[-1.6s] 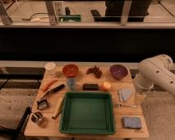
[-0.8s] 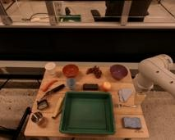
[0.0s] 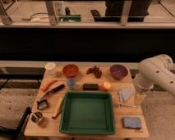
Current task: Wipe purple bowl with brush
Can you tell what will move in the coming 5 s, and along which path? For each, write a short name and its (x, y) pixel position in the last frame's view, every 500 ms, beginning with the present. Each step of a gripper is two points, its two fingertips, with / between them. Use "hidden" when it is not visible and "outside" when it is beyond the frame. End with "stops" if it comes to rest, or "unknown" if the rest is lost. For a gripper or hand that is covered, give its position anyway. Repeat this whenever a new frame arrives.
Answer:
robot's right gripper: (137, 103)/(132, 83) (137, 103)/(132, 83) (137, 103)/(132, 83) (137, 103)/(132, 83) (137, 105)/(131, 85) (137, 109)/(131, 88) (140, 116)/(134, 96) (142, 117)/(136, 101) (144, 125)/(136, 103) (129, 122)/(119, 100) (107, 121)/(98, 101)

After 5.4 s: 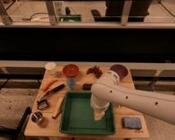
robot's right gripper: (98, 120)/(91, 103) (103, 123)/(93, 101) (90, 122)/(80, 102) (69, 117)/(58, 99) (63, 120)/(54, 101) (56, 112)/(47, 94) (46, 100)/(37, 85) (45, 96)/(36, 82) (50, 99)/(42, 85) (51, 98)/(44, 84) (54, 100)/(47, 87)

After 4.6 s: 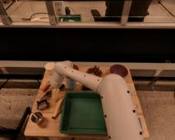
black-handled brush: (49, 97) (50, 96) (50, 96) (50, 96) (51, 96) (51, 96) (51, 95) (51, 95) (53, 94) (55, 91) (57, 89)
robot's right gripper: (52, 99)/(45, 85) (54, 100)/(47, 87) (54, 100)/(47, 87) (52, 99)/(46, 87) (51, 96)/(49, 92) (51, 94)/(51, 94) (51, 94)/(51, 93) (52, 91)/(52, 91) (55, 88)/(54, 88) (56, 87)/(56, 86) (60, 84)/(59, 83)

